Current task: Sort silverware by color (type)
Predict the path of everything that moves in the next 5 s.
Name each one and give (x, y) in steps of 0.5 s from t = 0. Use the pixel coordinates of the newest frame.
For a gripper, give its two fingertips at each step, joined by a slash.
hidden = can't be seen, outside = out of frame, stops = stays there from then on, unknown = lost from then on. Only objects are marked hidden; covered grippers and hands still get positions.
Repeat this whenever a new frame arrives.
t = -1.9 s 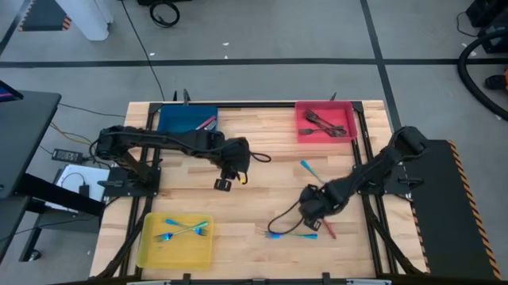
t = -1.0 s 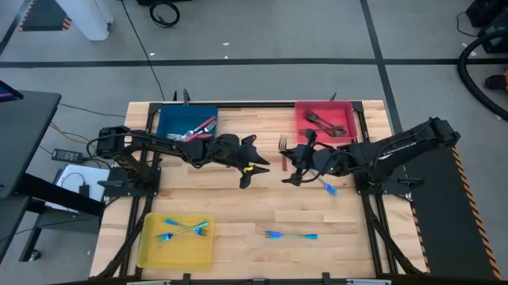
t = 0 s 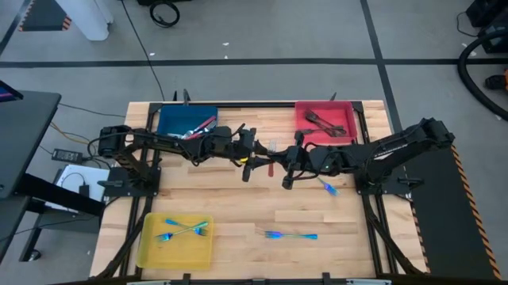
pink-handled fork: (271, 158) (270, 155) (268, 152) (240, 129) (205, 120) (195, 122) (191, 123) (189, 123) hidden (189, 123) (189, 123)
robot's left gripper: (276, 155)/(275, 161) (275, 159)/(275, 160) (273, 151)/(273, 153) (244, 132)/(244, 134) (206, 117)/(206, 118) (192, 124)/(192, 126) (190, 124)/(191, 128) (200, 131)/(201, 136) (227, 145)/(227, 151) (245, 165)/(244, 172) (255, 169)/(254, 175)
robot's right gripper: (268, 156)/(268, 156) (267, 157)/(268, 155) (267, 155)/(269, 149) (273, 143)/(277, 136) (274, 150)/(277, 143) (275, 156)/(278, 150) (276, 159)/(279, 152) (283, 174)/(285, 167) (314, 178)/(317, 173) (319, 180)/(323, 176) (319, 183)/(322, 178)

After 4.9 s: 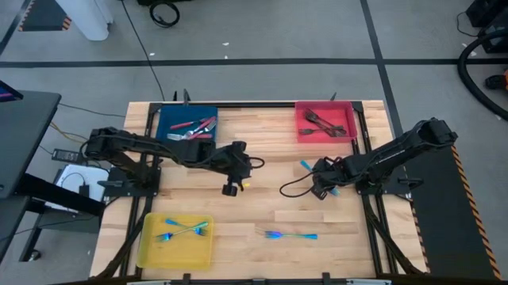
iridescent blue fork: (319, 178) (318, 179) (315, 178) (308, 169) (301, 160) (294, 151) (292, 151) (290, 151) (270, 158) (225, 175) hidden
robot's left gripper: (252, 169)/(251, 176) (263, 172)/(262, 178) (268, 169)/(268, 175) (272, 165)/(272, 172) (281, 152)/(282, 158) (286, 140)/(288, 145) (288, 141)/(288, 141) (288, 143)/(289, 143) (277, 150)/(277, 150) (234, 172)/(234, 172) (192, 196)/(192, 196)
robot's right gripper: (319, 182)/(323, 178) (321, 181)/(321, 180) (317, 180)/(317, 179) (314, 170)/(314, 170) (308, 158)/(308, 157) (298, 154)/(299, 153) (296, 152)/(296, 151) (293, 155)/(294, 153) (292, 156)/(294, 151) (293, 155)/(295, 150) (293, 151)/(296, 147)

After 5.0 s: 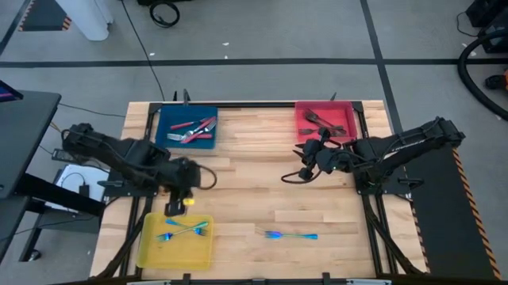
iridescent blue fork: hidden (176, 219) (176, 229) (176, 234) (178, 239) stops
iridescent blue fork: (291, 235) (291, 235) (291, 235) (291, 235) (291, 235) (291, 235) (291, 235) (291, 235) (291, 235) (288, 229) (281, 215)
robot's left gripper: (192, 196)/(192, 196) (173, 211)/(173, 211) (178, 220)/(178, 220) (173, 219)/(173, 221) (178, 222)/(178, 227) (203, 227)/(202, 232) (216, 216)/(215, 221) (221, 207)/(220, 213) stops
robot's right gripper: (293, 151)/(296, 147) (296, 150)/(298, 146) (296, 151)/(299, 146) (296, 152)/(298, 148) (294, 165)/(296, 161) (288, 205)/(288, 201) (289, 230)/(289, 226) (289, 237)/(289, 233) (289, 238)/(289, 233) (286, 225)/(287, 221) (282, 216)/(282, 216)

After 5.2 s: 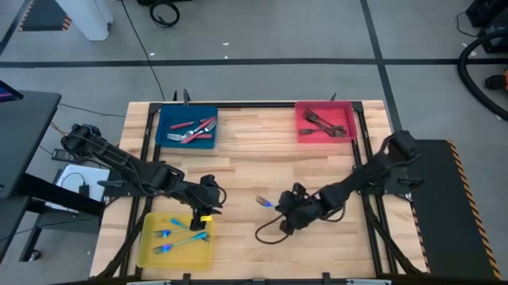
iridescent blue fork: (278, 208) (269, 192) (265, 183) (263, 177) (257, 180) (249, 187) (204, 216) (177, 226) (177, 234) (181, 237) (183, 237)
robot's left gripper: (222, 208)/(221, 213) (232, 202)/(231, 210) (258, 178)/(260, 185) (262, 167)/(264, 174) (263, 172)/(263, 172) (252, 181)/(252, 182) (212, 213)/(212, 214) (173, 220)/(173, 221) (177, 229)/(177, 230) (184, 228)/(183, 234) (188, 218)/(184, 225)
robot's right gripper: (277, 209)/(277, 209) (268, 193)/(268, 192) (264, 182)/(264, 181) (263, 180)/(264, 179) (261, 181)/(261, 180) (259, 188)/(261, 183) (262, 184)/(263, 177) (260, 176)/(262, 169) (260, 177)/(262, 171) (264, 173)/(265, 167) (290, 179)/(290, 172)

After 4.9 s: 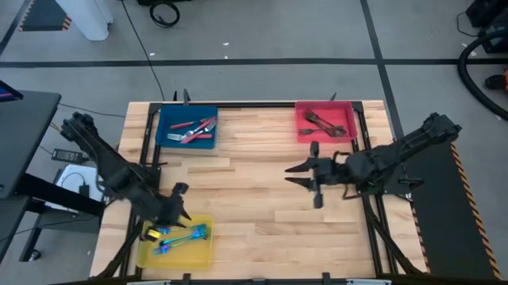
robot's left gripper: (191, 220)/(187, 227) (183, 212)/(178, 219) (188, 216)/(184, 222) (190, 216)/(186, 222) (192, 214)/(188, 220) (192, 214)/(188, 220) (197, 204)/(194, 210) (201, 183)/(200, 188) (201, 169)/(200, 175) (200, 162)/(199, 167) (197, 159)/(196, 164)
robot's right gripper: (284, 179)/(283, 172) (314, 189)/(311, 182) (320, 205)/(316, 199) (322, 210)/(318, 205) (323, 212)/(319, 207) (323, 212)/(319, 207) (332, 197)/(328, 192) (339, 183)/(335, 177) (343, 180)/(339, 174) stops

